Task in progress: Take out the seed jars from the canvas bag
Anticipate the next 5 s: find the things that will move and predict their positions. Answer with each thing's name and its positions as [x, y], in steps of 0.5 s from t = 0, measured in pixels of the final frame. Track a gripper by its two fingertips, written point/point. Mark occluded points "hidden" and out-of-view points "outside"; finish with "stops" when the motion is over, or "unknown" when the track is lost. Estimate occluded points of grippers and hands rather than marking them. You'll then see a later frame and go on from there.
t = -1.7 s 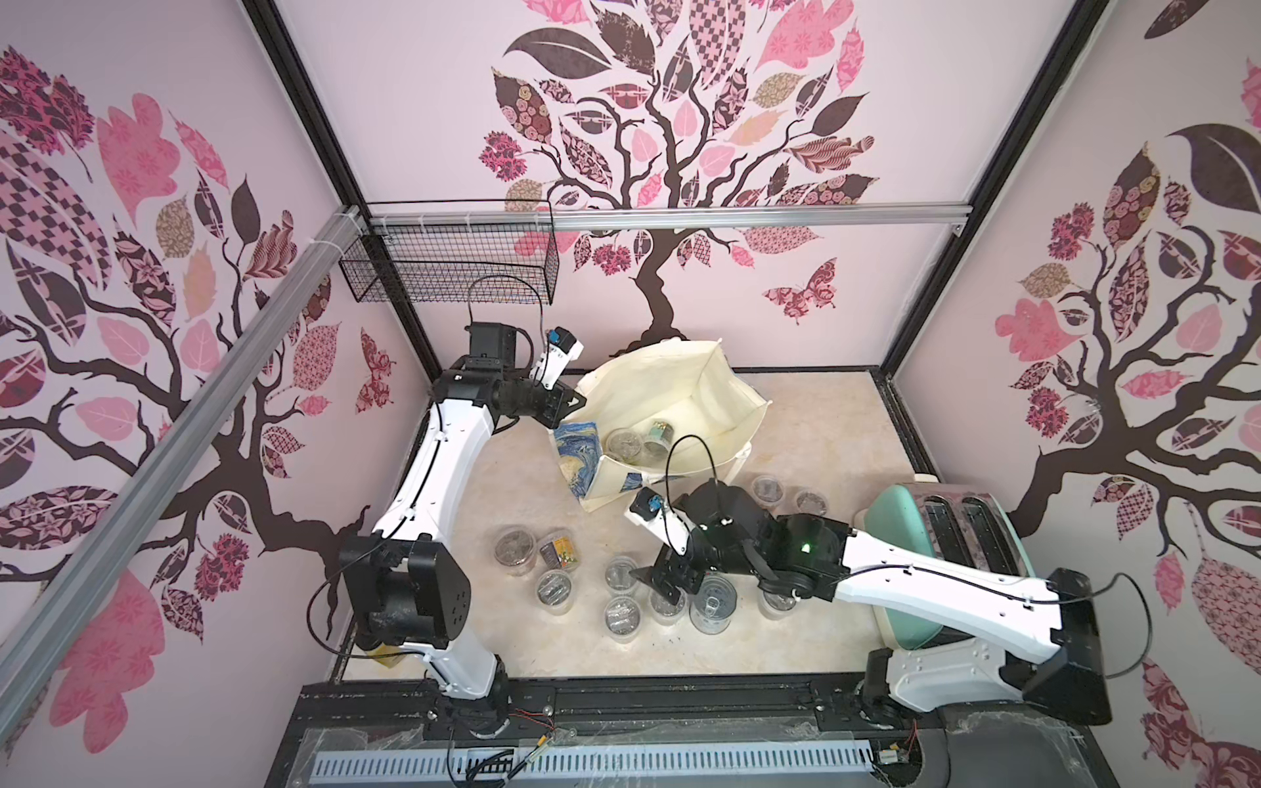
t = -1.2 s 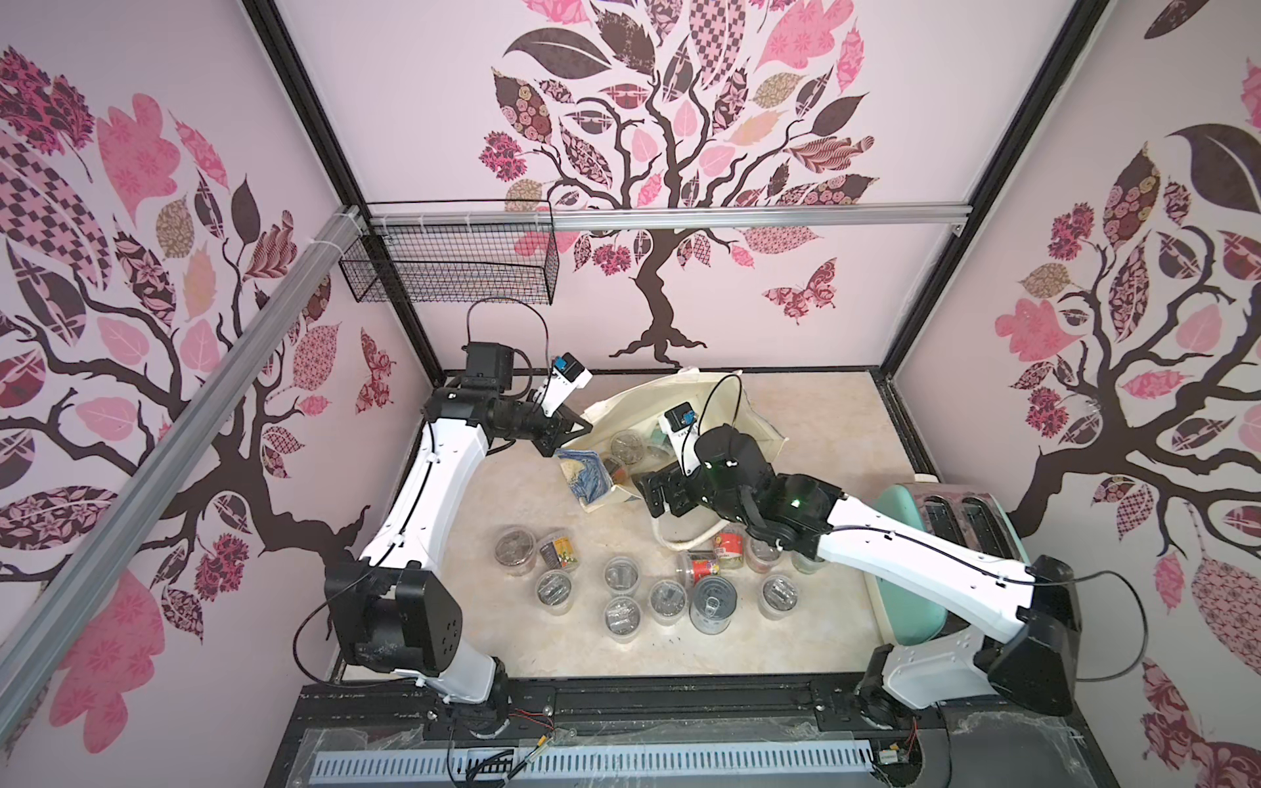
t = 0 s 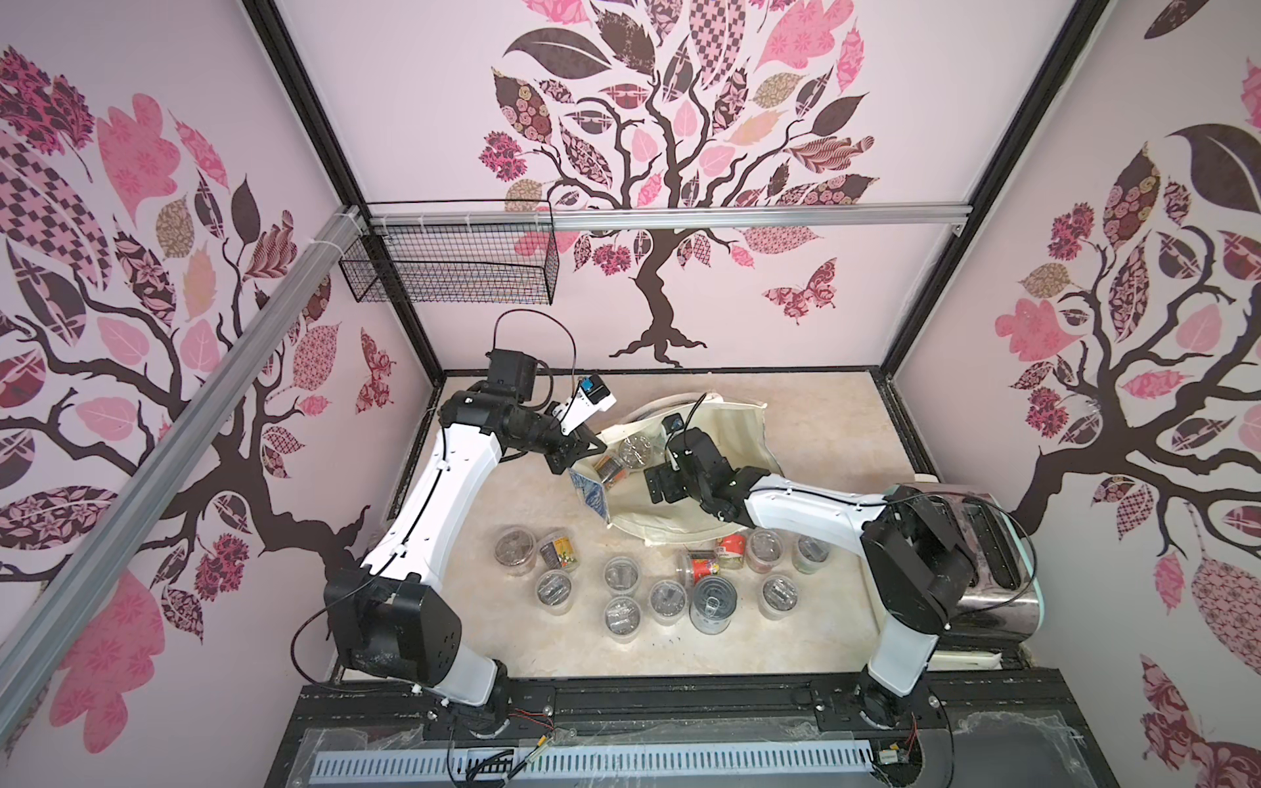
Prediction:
cream canvas bag: [676, 469] [674, 467] [674, 467] [674, 467] [674, 467] [671, 466] [660, 452] [650, 429] [654, 418] stops
seed jar with green label: [664, 443] hidden hidden hidden hidden hidden [664, 442] [654, 427] [602, 498] [593, 519] [594, 521]
robot's left gripper: [602, 446]/[604, 449] [603, 445]/[605, 447] [604, 445]/[606, 448] [604, 445]/[606, 448] [604, 445]/[605, 447] [602, 444]/[603, 446] [587, 423]/[589, 425] [579, 403]/[581, 405] [572, 385]/[574, 387] [572, 381]/[574, 382] [570, 375]/[572, 376]
robot's right gripper: [647, 470]/[688, 453] [647, 439]/[681, 456] [653, 435]/[684, 455] [655, 428]/[683, 449] [655, 428]/[677, 447] [656, 436]/[677, 450] [654, 435]/[675, 444] [638, 429]/[658, 432] [577, 510]/[596, 496] [580, 522]/[599, 500] [572, 523]/[591, 498]

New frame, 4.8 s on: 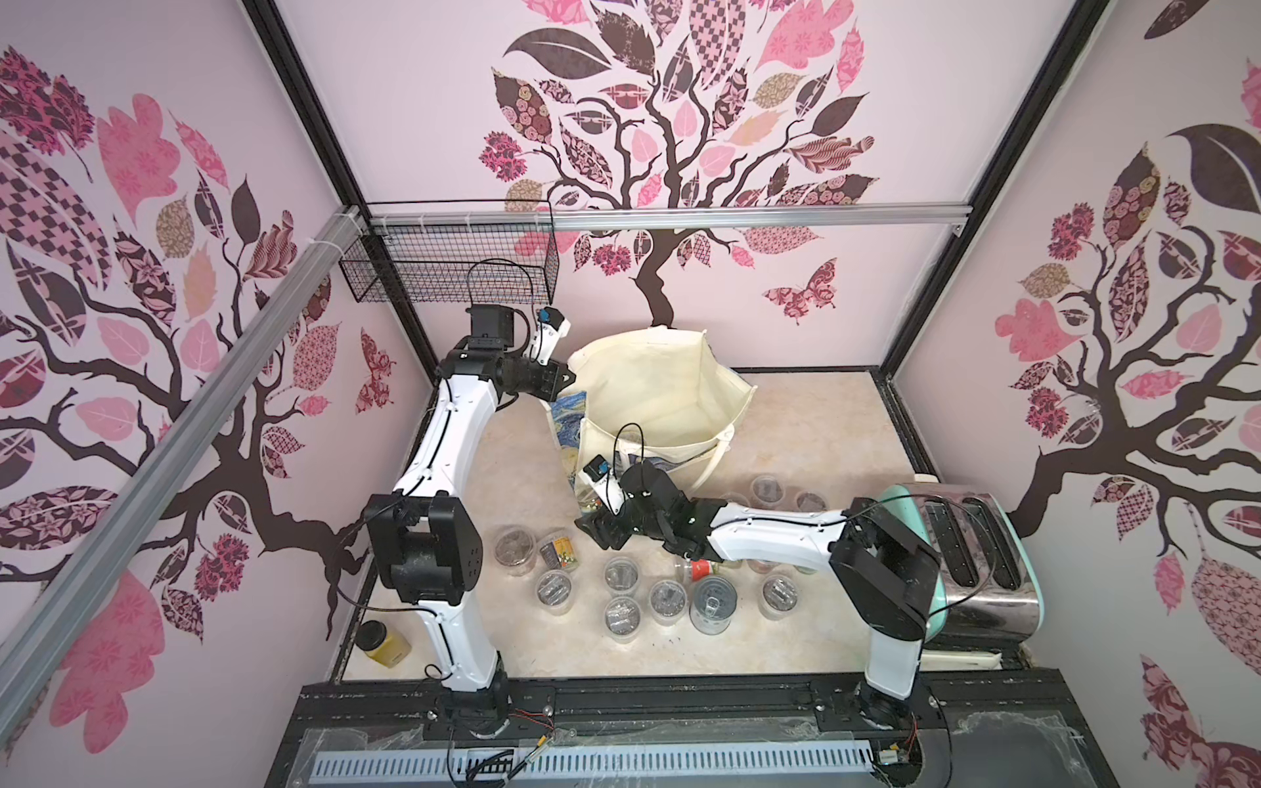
cream canvas bag: [652, 414] [651, 413] [651, 412] [651, 413] [655, 424] [663, 442] [674, 456] stops
robot's left gripper: [569, 376]/[571, 377] [570, 375]/[572, 376] [570, 375]/[572, 376] [571, 377]/[574, 378] [578, 382]/[580, 383] [607, 402]/[608, 404] [610, 417]/[612, 419] [611, 429]/[612, 431] stops
robot's right gripper: [574, 521]/[593, 497] [570, 524]/[590, 498] [568, 527]/[590, 497] [577, 511]/[601, 477] [635, 437]/[665, 419] [638, 454]/[672, 444] [636, 454]/[676, 453] [622, 438]/[658, 450] [613, 430]/[649, 444] [627, 429]/[654, 444] [637, 440]/[665, 451]

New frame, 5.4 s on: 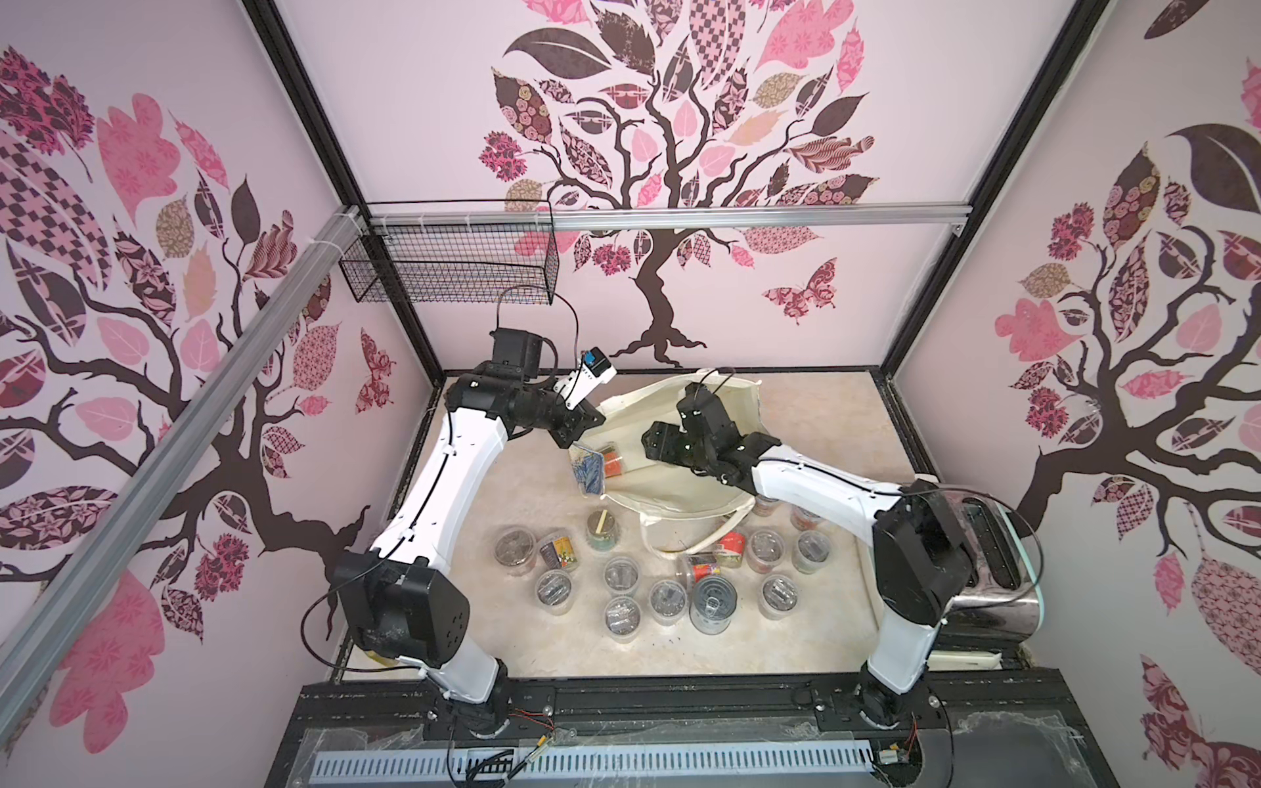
cream canvas bag: [666, 449] [648, 422] [638, 394] [642, 396] [646, 398] [652, 402] [661, 420] [669, 438] [674, 454] [670, 459] [671, 466]
clear jar of brown seeds: [656, 441] [664, 445] [664, 510] [672, 514] [680, 528] [688, 532] [688, 532] [688, 532] [688, 532] hidden hidden
robot's left gripper: [599, 417]/[600, 419] [574, 379]/[576, 380] [560, 365]/[563, 366] [569, 368]/[571, 368] [572, 369]/[575, 370] [578, 378]/[580, 379] [600, 406]/[601, 408] [607, 422]/[609, 424] [608, 430]/[609, 432] stops
robot's right gripper: [643, 435]/[673, 440] [651, 445]/[680, 437] [647, 515]/[672, 496] [654, 513]/[686, 499] [661, 529]/[697, 512] [660, 502]/[699, 485] [631, 453]/[671, 442] [612, 471]/[652, 464] [588, 461]/[630, 453] [586, 447]/[625, 444] [589, 437]/[627, 440]

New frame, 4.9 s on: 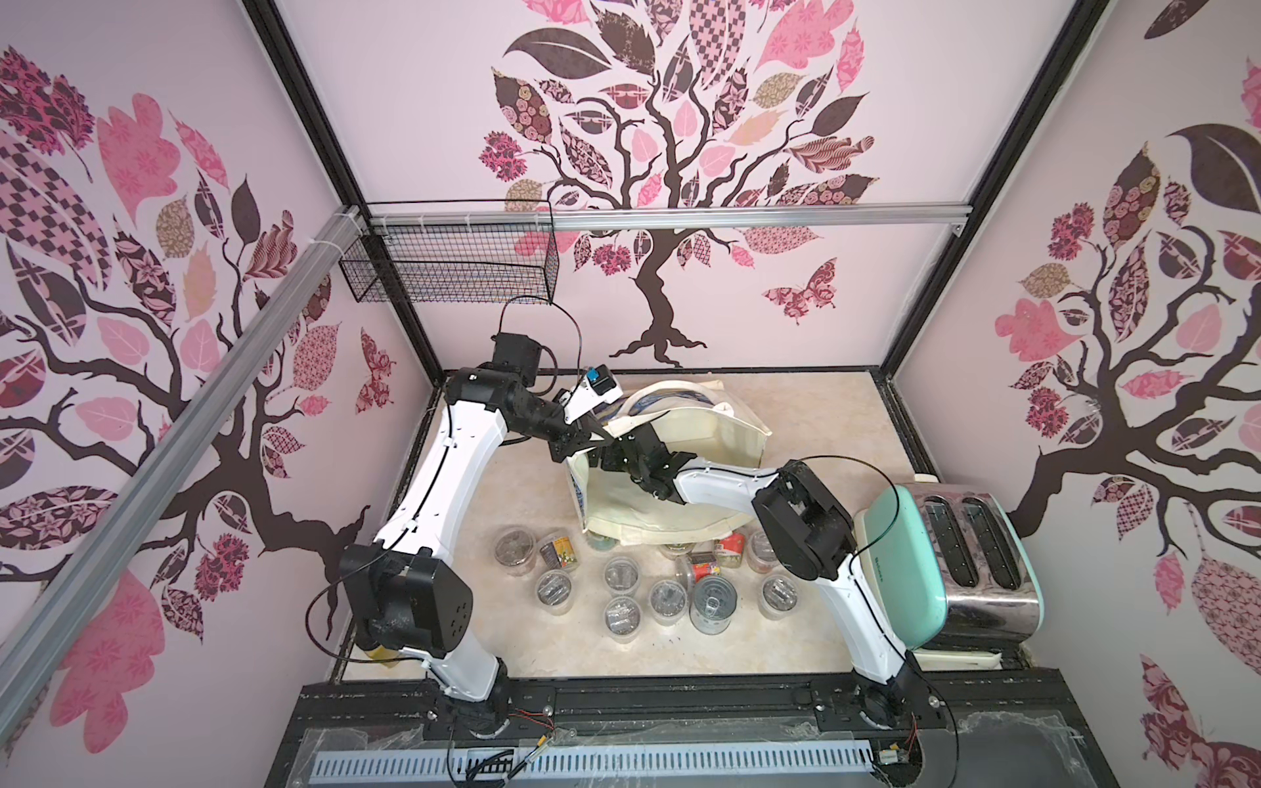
robot's left gripper: [610, 439]/[611, 441] [610, 446]/[611, 449] [611, 444]/[612, 447] [612, 442]/[613, 444] [613, 440]/[614, 442] [613, 439]/[614, 441] [607, 418]/[608, 420] [598, 403]/[600, 404] [611, 422]/[612, 424] stops
robot's right gripper: [586, 437]/[624, 438] [626, 446]/[665, 452] [627, 448]/[668, 449] [606, 445]/[646, 438] [595, 451]/[632, 440] [608, 449]/[643, 444] [611, 440]/[644, 436] [610, 430]/[652, 420] [608, 453]/[647, 443] [619, 443]/[657, 438] [632, 450]/[661, 447]

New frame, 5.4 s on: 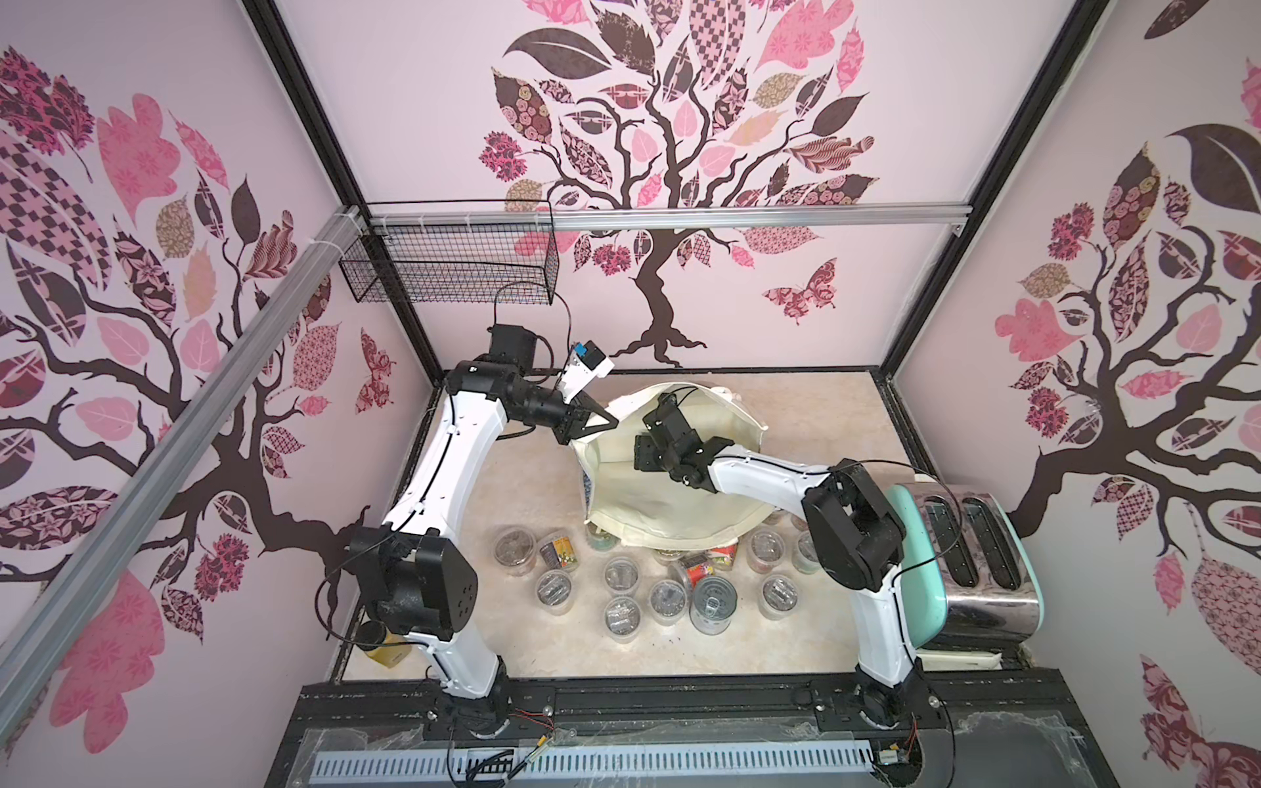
cream canvas bag: [670, 467] [658, 431] [654, 405] [652, 392] stops
seed jar with red label: hidden [662, 435] [687, 428] [697, 456] [690, 493] [684, 506] stops
robot's left gripper: [614, 422]/[615, 423] [602, 387]/[604, 388] [589, 365]/[596, 367] [548, 340]/[582, 351] [511, 317]/[558, 337] [527, 403]/[567, 420] [504, 459]/[544, 467] [503, 486]/[545, 488] [501, 485]/[544, 483] [502, 476]/[548, 479] [500, 472]/[546, 475]
robot's right gripper: [635, 443]/[663, 442] [647, 435]/[676, 435] [673, 421]/[702, 417] [678, 469]/[705, 459] [674, 498]/[702, 488] [670, 508]/[699, 498] [671, 506]/[702, 496] [698, 472]/[743, 464] [777, 471]/[828, 469] [792, 483]/[841, 481] [803, 472]/[851, 472]

